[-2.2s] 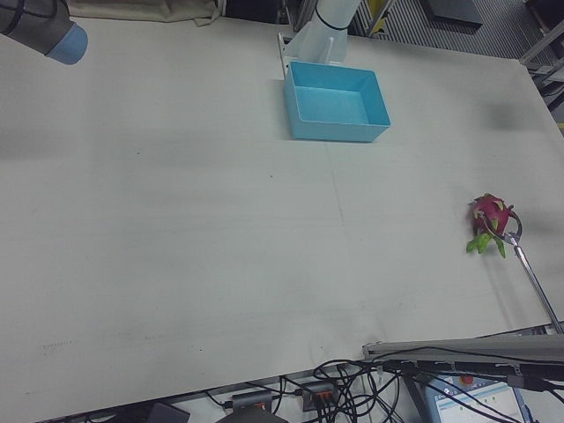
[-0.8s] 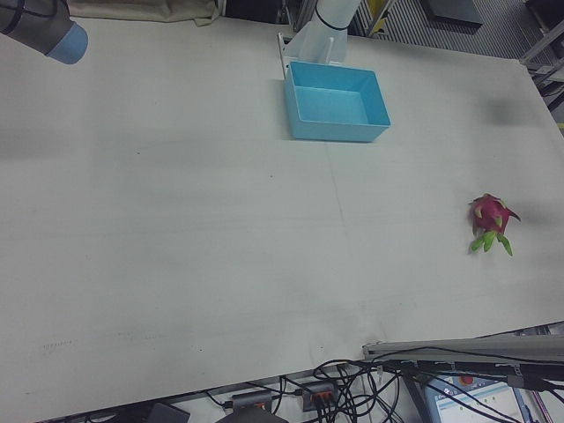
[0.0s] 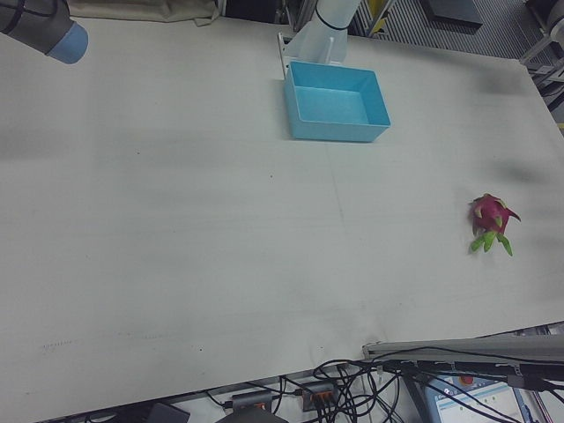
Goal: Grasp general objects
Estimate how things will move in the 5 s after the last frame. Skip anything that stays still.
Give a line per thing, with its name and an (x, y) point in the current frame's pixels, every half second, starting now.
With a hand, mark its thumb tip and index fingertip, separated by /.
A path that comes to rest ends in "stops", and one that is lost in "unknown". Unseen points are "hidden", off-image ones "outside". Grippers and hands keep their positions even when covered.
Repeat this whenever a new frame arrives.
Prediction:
white five-fingered robot hand: outside outside (542, 180)/(562, 235) (529, 178)/(559, 235) (522, 176)/(559, 235) (520, 176)/(560, 237) (504, 180)/(544, 239) (489, 184)/(529, 242) (478, 188)/(518, 244) (479, 188)/(517, 243) (473, 189)/(511, 244)

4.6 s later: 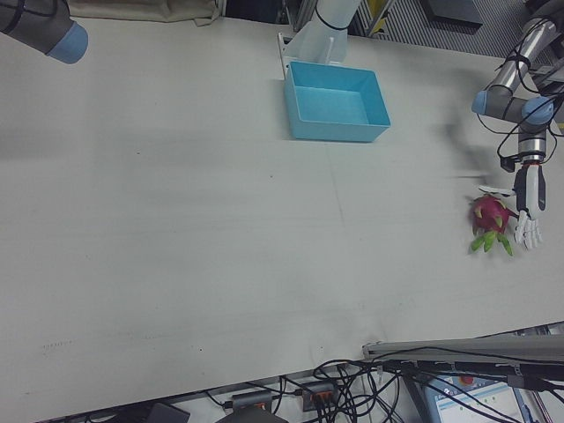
pink dragon fruit with green leaves: (492, 221) (488, 222) (485, 222) (486, 220) (488, 218) (482, 212) (476, 204) (472, 177) (453, 151) (426, 124) (395, 98)
white five-fingered robot hand: (479, 188)/(517, 242) (472, 189)/(510, 244) (467, 191)/(503, 243) (469, 196)/(495, 233) (470, 199)/(496, 230) (466, 192)/(490, 224) (462, 182)/(483, 218) (466, 155)/(475, 195) (455, 129)/(448, 167) (434, 106)/(415, 138) (410, 83)/(383, 110)

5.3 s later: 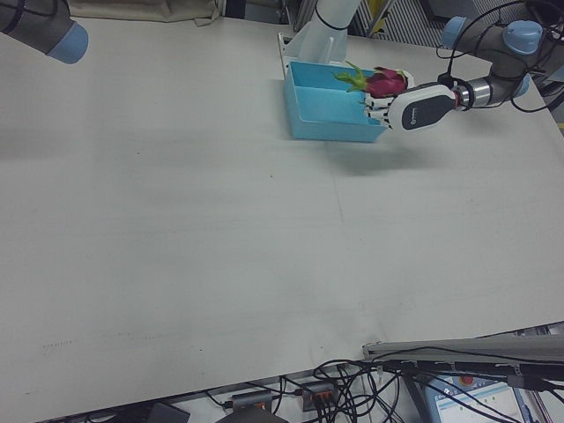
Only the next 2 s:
pink dragon fruit with green leaves: (379, 84) (357, 61) (352, 54) (340, 68) (332, 78)
white five-fingered robot hand: (397, 71)/(366, 95) (378, 51)/(342, 71) (372, 44)/(336, 64) (376, 42)/(326, 69) (380, 41)/(320, 74)

